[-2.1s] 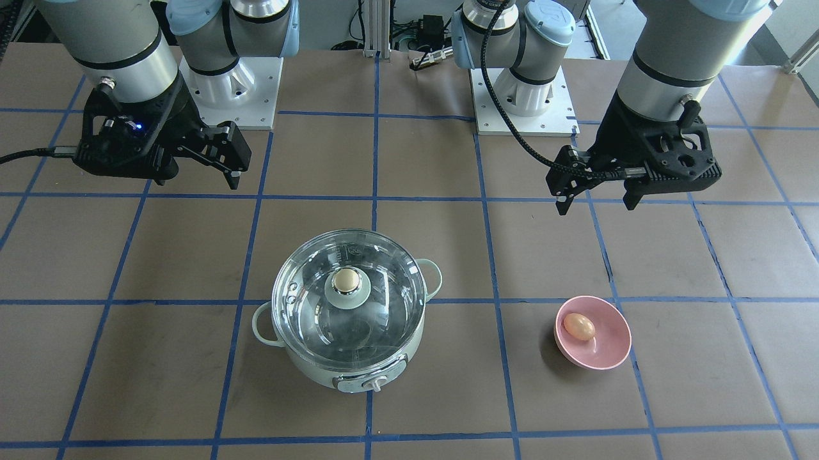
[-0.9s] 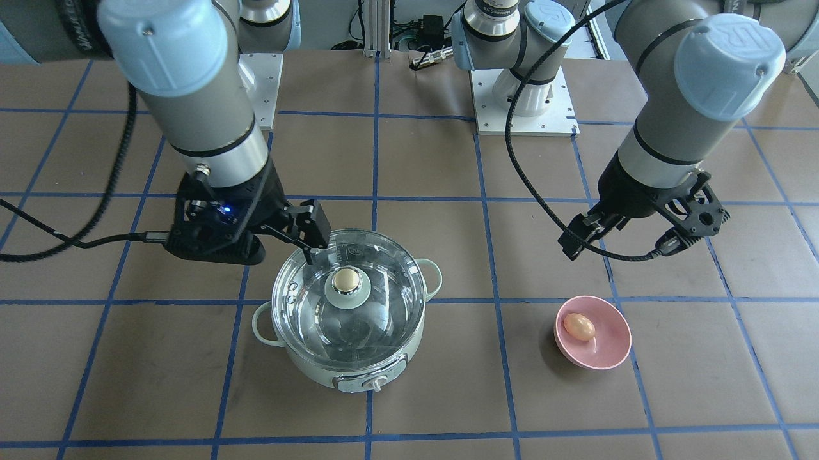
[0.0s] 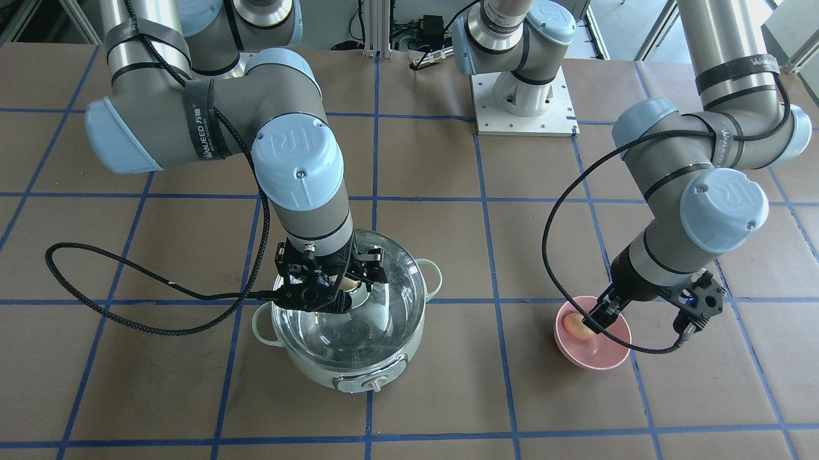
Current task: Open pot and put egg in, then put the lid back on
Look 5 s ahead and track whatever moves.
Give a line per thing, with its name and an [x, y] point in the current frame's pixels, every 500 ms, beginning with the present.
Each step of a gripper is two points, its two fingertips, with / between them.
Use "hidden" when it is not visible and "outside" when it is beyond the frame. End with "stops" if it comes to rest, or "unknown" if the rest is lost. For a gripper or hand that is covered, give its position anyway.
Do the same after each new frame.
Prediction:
glass pot lid: [348, 298] [348, 298] [348, 298] [348, 298] [294, 285] [222, 269] [165, 256] [155, 251] stops
brown egg: [578, 326] [578, 326] [578, 326] [578, 326] [578, 325] [577, 324] [576, 323] [577, 321] [577, 321] [580, 312] [584, 301]
robot's left gripper: [617, 286]/[590, 323] [603, 298]/[578, 334] [610, 304]/[588, 339] [606, 309]/[586, 341] [604, 316]/[586, 345] [596, 315]/[578, 343] [589, 312]/[571, 339] [589, 315]/[570, 341] [587, 320]/[569, 344] [579, 325]/[566, 341] [593, 317]/[578, 332]
robot's right gripper: [367, 289]/[311, 284] [370, 290]/[315, 285] [364, 292]/[323, 289] [361, 289]/[330, 287] [350, 271]/[318, 270] [260, 241]/[224, 242] [172, 238]/[134, 240] [163, 233]/[125, 235] stops

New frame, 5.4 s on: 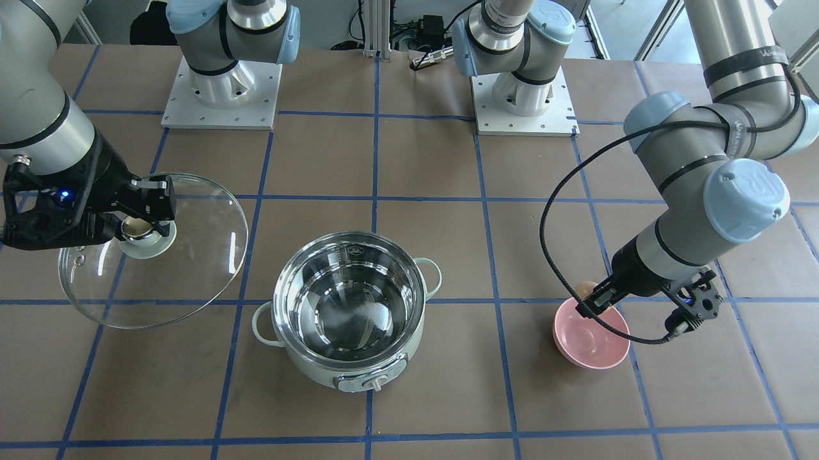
glass pot lid: [154, 250] [154, 250] [153, 251] [152, 251] [151, 251] [151, 252] [150, 252] [149, 251] [148, 249] [147, 248] [235, 262]
brown egg: [587, 293] [500, 288] [431, 285] [417, 291] [403, 296] [395, 303] [394, 312] stops
robot's left gripper: [591, 292]/[574, 306] [505, 266]/[486, 282] [424, 288]/[401, 303] [394, 295]/[374, 311] [397, 295]/[378, 311] [399, 297]/[380, 313] [398, 297]/[379, 314] [404, 294]/[369, 322] [407, 292]/[366, 320] [446, 273]/[404, 302] [561, 231]/[519, 260]
robot's right gripper: [165, 232]/[127, 236] [165, 233]/[127, 236] [165, 233]/[127, 236] [163, 233]/[125, 236] [163, 233]/[125, 236] [163, 234]/[125, 237] [162, 234]/[124, 236] [162, 234]/[124, 237] [157, 231]/[118, 234] [163, 229]/[124, 232] [254, 224]/[216, 230]

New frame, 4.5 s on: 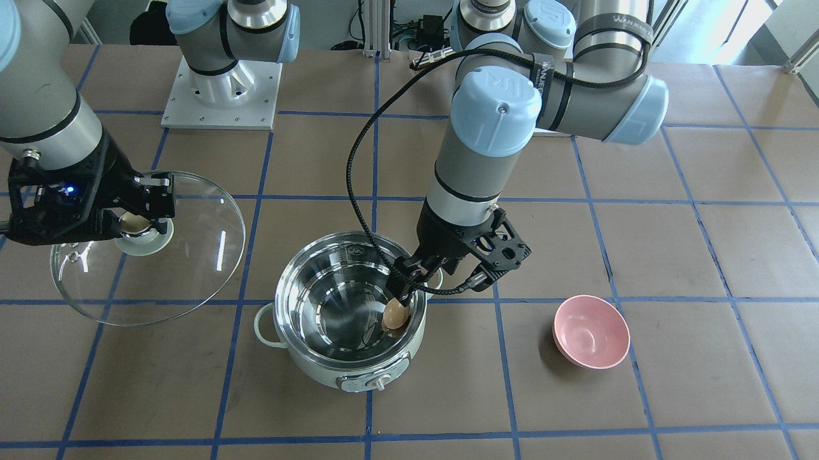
glass pot lid: [147, 248] [235, 262] [322, 276] [332, 283] [341, 290] [351, 296] stops
robot's left gripper: [446, 273]/[404, 302] [561, 231]/[519, 260] [648, 201]/[594, 217] [640, 193]/[580, 205] [606, 194]/[543, 198] [595, 193]/[533, 195] [596, 188]/[534, 189] [594, 187]/[533, 189] stops
robot's right gripper: [163, 229]/[124, 232] [254, 224]/[216, 230] [336, 248]/[303, 259] [362, 268]/[332, 282] [365, 272]/[336, 285] [365, 276]/[337, 289] [365, 279]/[337, 292] [365, 281]/[337, 295] [368, 277]/[332, 294] [359, 248]/[303, 272] [255, 226]/[183, 239]

